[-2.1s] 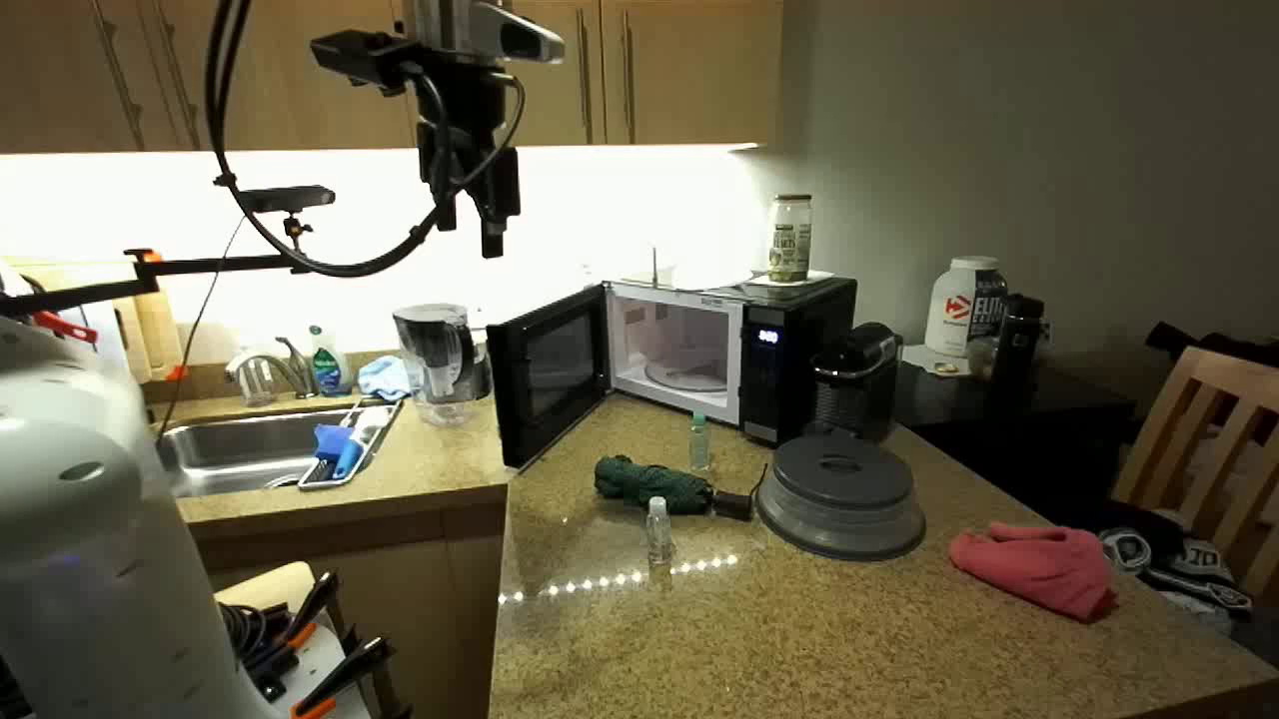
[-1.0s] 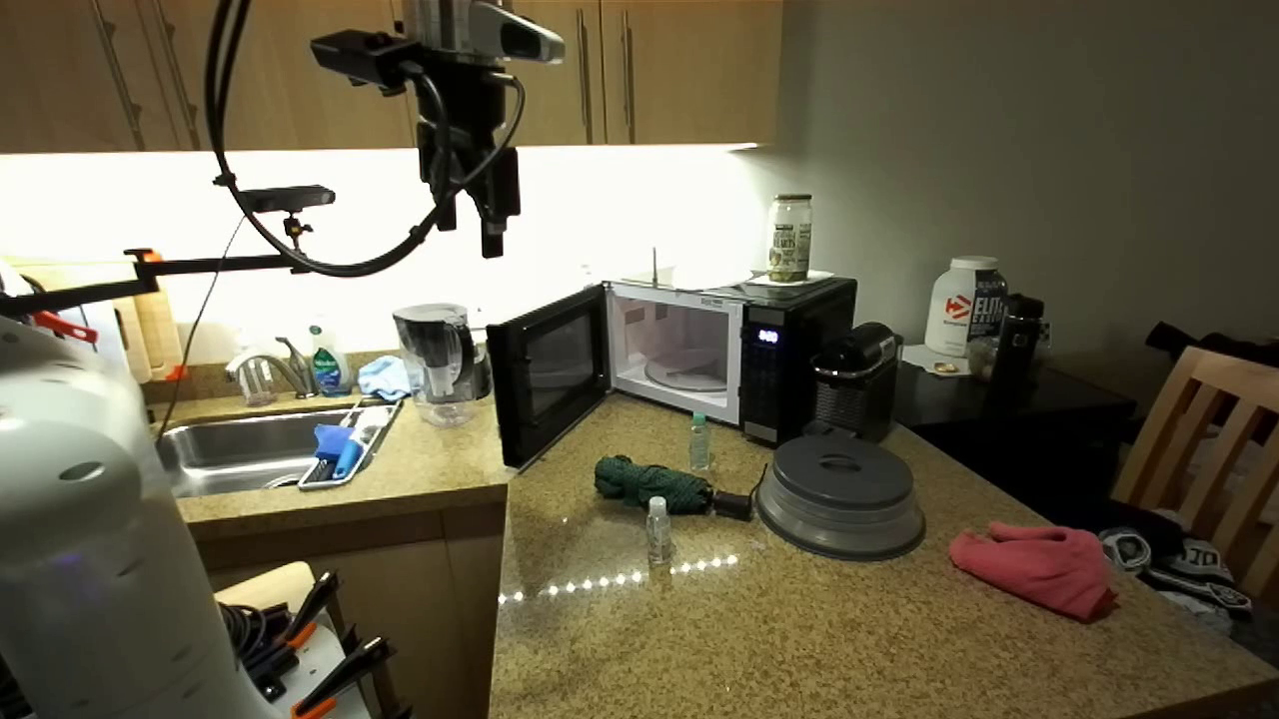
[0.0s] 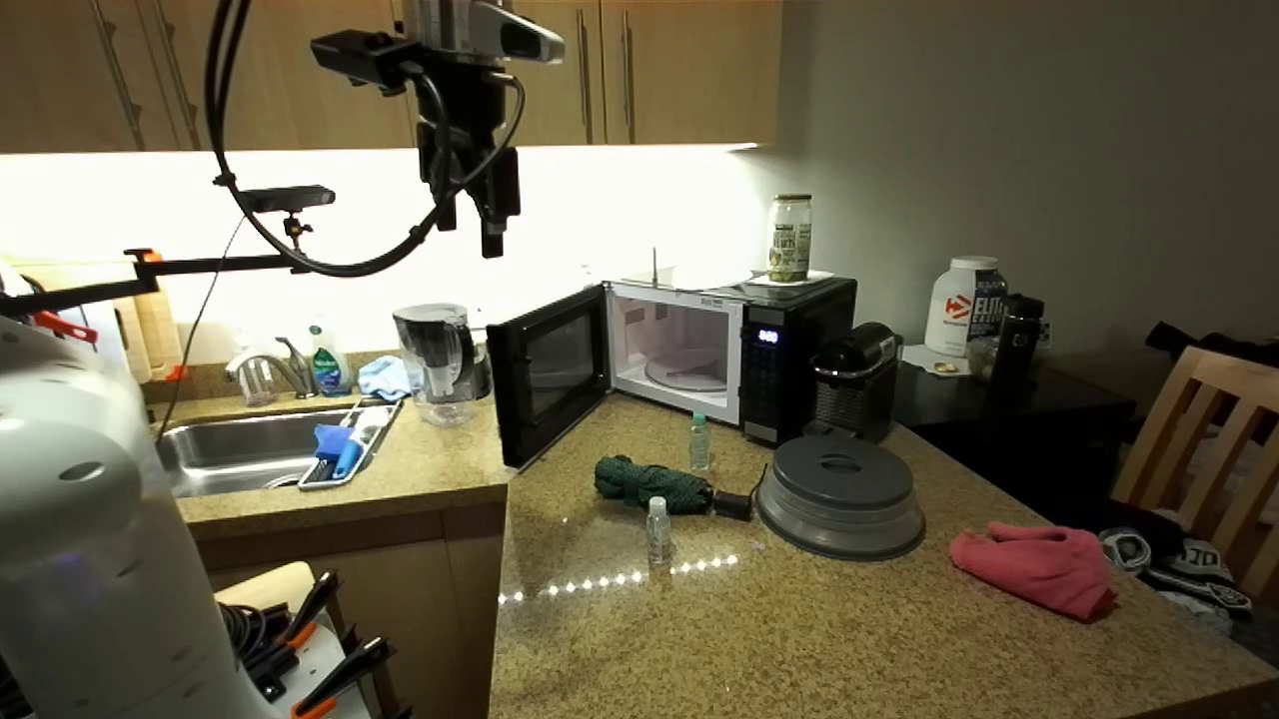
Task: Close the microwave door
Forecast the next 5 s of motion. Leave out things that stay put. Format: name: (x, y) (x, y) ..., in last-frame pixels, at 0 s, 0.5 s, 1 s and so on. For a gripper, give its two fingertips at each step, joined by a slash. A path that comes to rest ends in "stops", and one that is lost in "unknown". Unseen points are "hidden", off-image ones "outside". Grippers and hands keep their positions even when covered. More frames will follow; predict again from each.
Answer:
gripper: (491, 257)/(451, 234) (491, 257)/(451, 234) (492, 257)/(451, 234) (502, 254)/(461, 232) (511, 260)/(465, 241) (530, 270)/(480, 256) (574, 254)/(511, 246) (588, 238)/(517, 226) stops

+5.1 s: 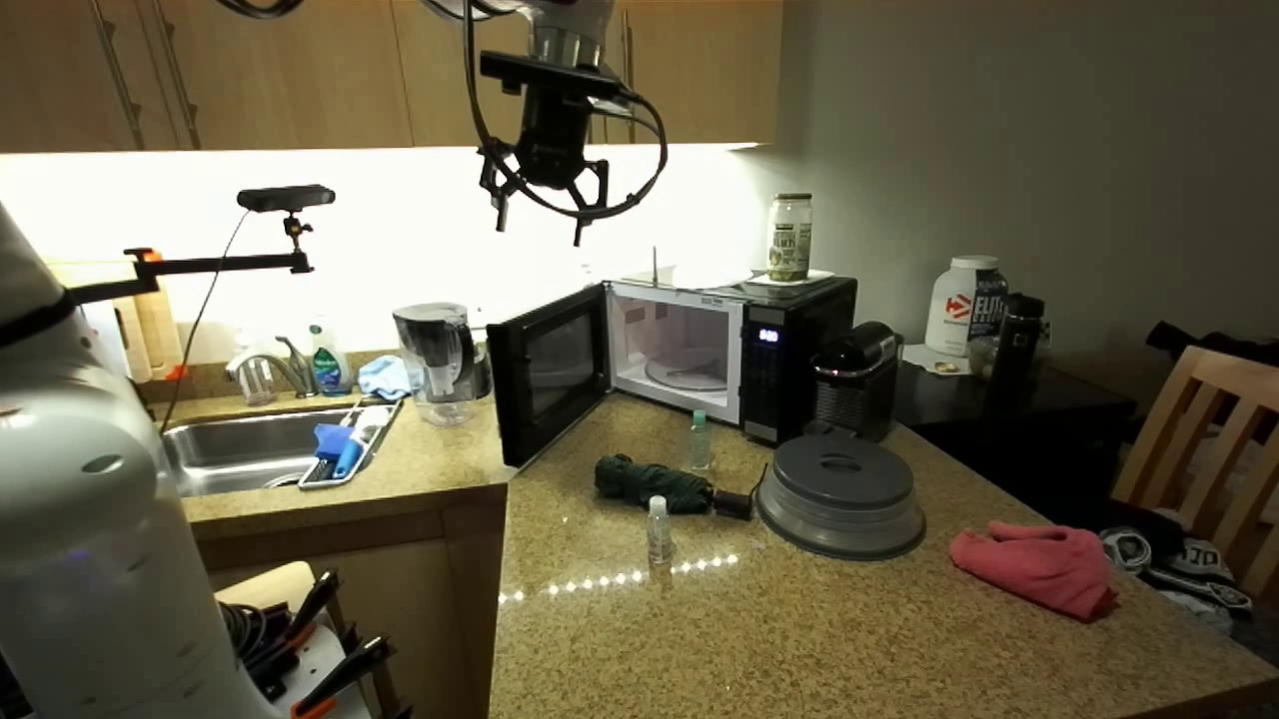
gripper: (574, 247)/(505, 234) (537, 273)/(474, 256) (516, 290)/(456, 275) (503, 300)/(446, 285) (507, 306)/(455, 296) (502, 306)/(451, 298) (493, 299)/(442, 290) (498, 318)/(448, 313) (506, 320)/(458, 315) (518, 319)/(471, 314) (528, 310)/(481, 307)

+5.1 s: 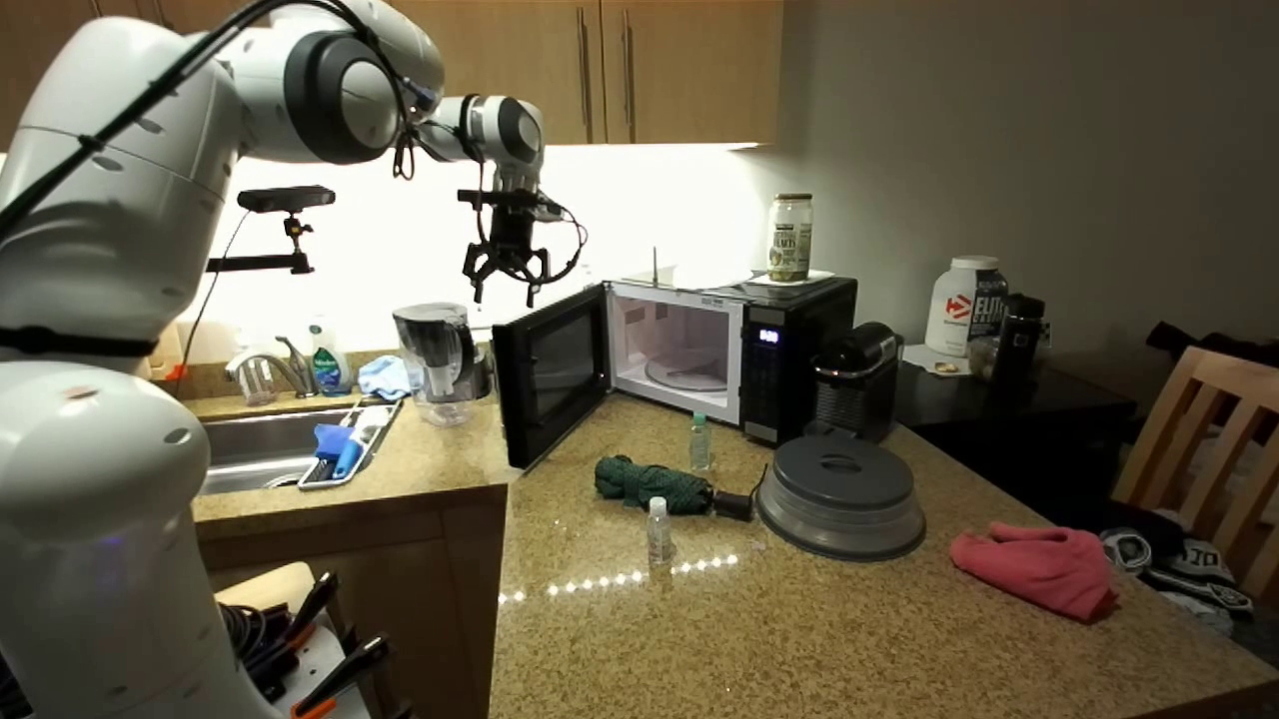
gripper: (528, 307)/(481, 304) (516, 278)/(466, 274) (515, 278)/(466, 274) (515, 278)/(466, 274) (513, 283)/(464, 279) (489, 297)/(442, 293) (479, 303)/(435, 299) (476, 318)/(433, 315) (492, 329)/(452, 325) (515, 329)/(476, 326) (529, 331)/(491, 328)

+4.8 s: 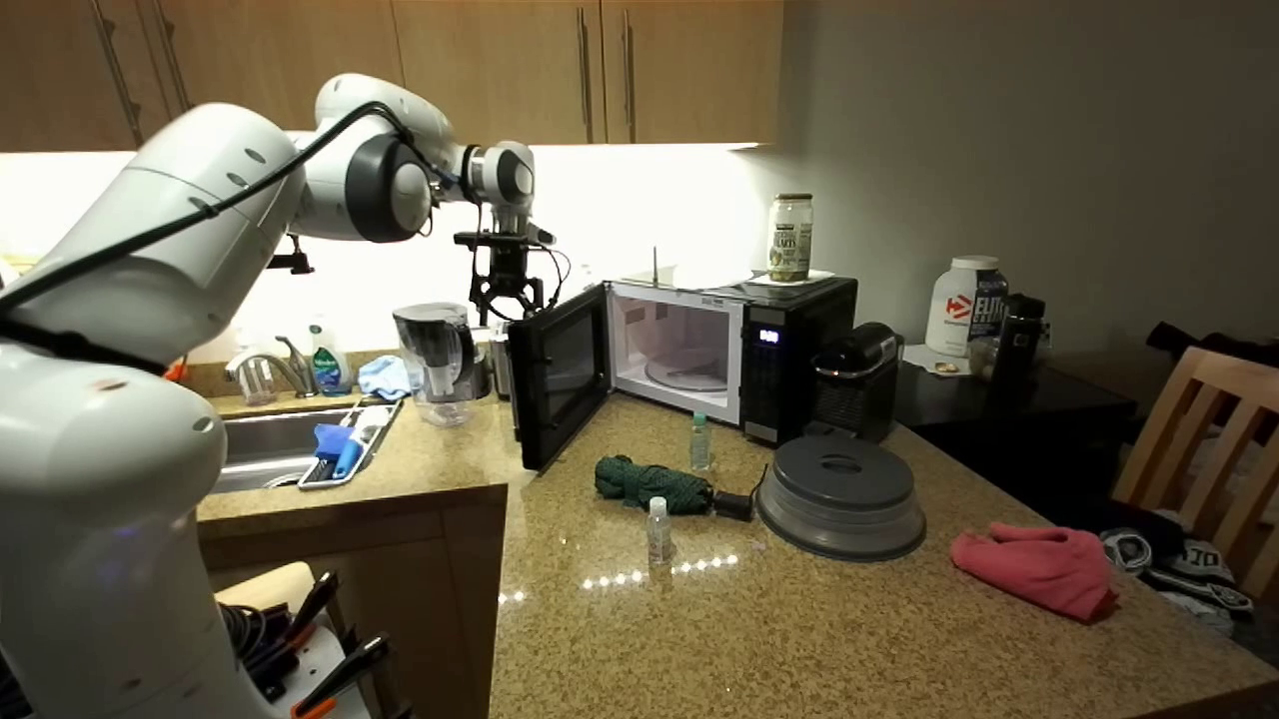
black microwave door: (560, 372) (573, 374) (594, 375) (609, 375) (626, 373) stops
gripper: (525, 330)/(486, 326) (539, 333)/(501, 330) (564, 334)/(527, 331) (582, 333)/(546, 330) (608, 332)/(572, 328) (609, 322)/(574, 319) (589, 337)/(555, 332) (582, 337)/(547, 331) (584, 338)/(549, 333) (598, 342)/(568, 337) (614, 348)/(591, 343)

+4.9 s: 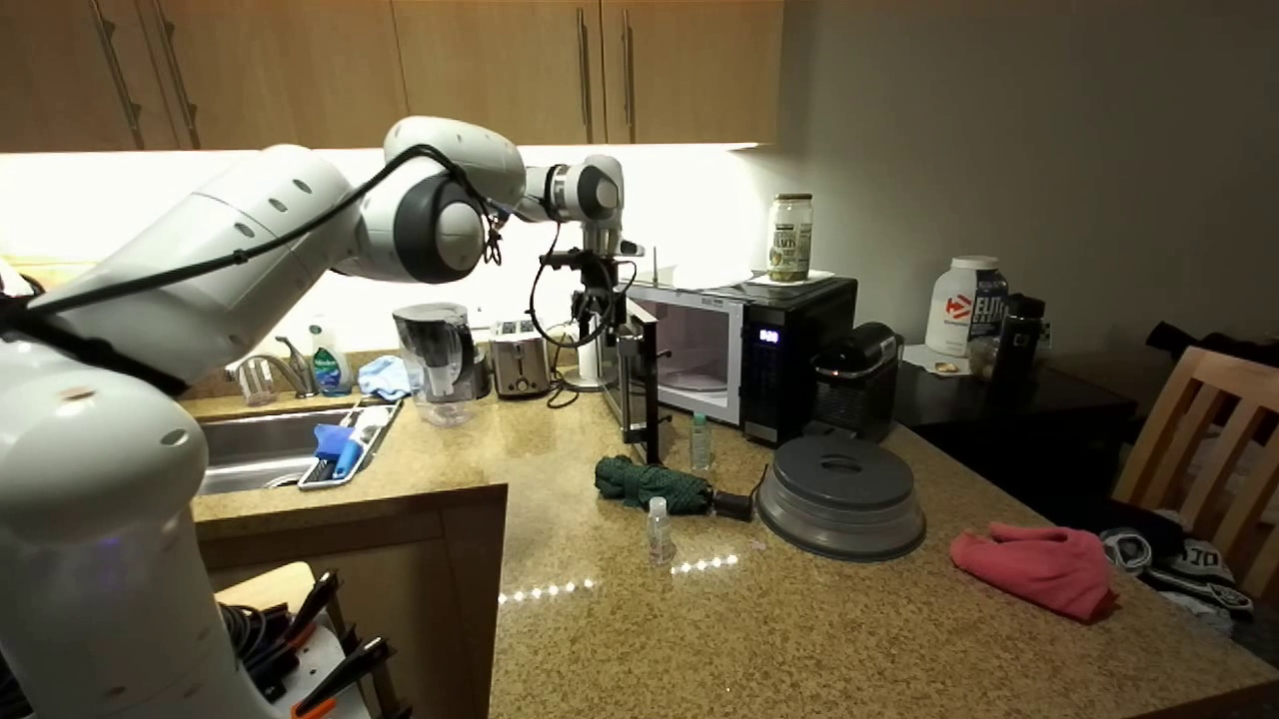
black microwave door: (630, 372) (637, 370) (641, 368) (645, 366) (648, 365) (650, 365) stops
gripper: (610, 346)/(586, 342) (631, 350)/(611, 345) (651, 348)/(631, 343) (657, 350)/(637, 345) (658, 355)/(631, 352) (665, 351)/(634, 355) (669, 348)/(635, 355) (671, 346)/(635, 353) (677, 339)/(640, 349) stops

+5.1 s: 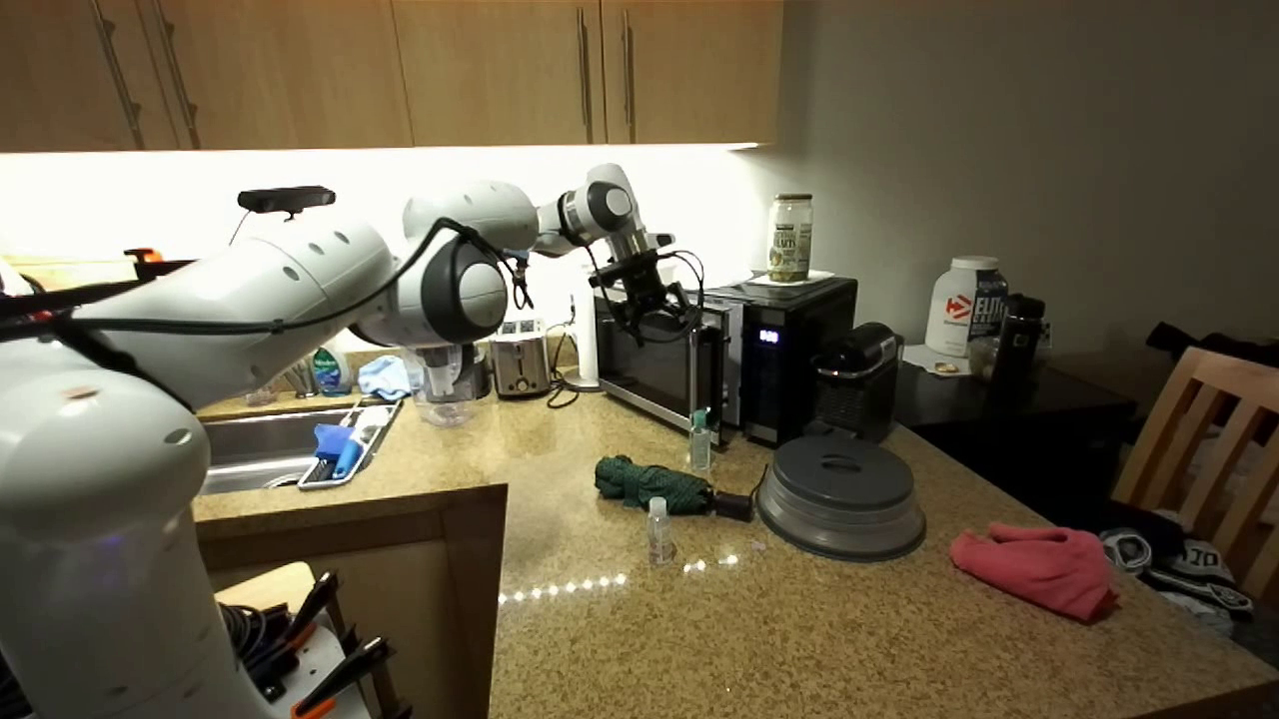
gripper: (683, 334)/(645, 346) (684, 335)/(646, 346) (684, 335)/(646, 346) (683, 336)/(645, 347) (697, 338)/(660, 352) (706, 334)/(671, 351) (710, 333)/(676, 351) (715, 331)/(682, 351) (709, 315)/(673, 335) (693, 310)/(656, 327) (674, 324)/(635, 336)

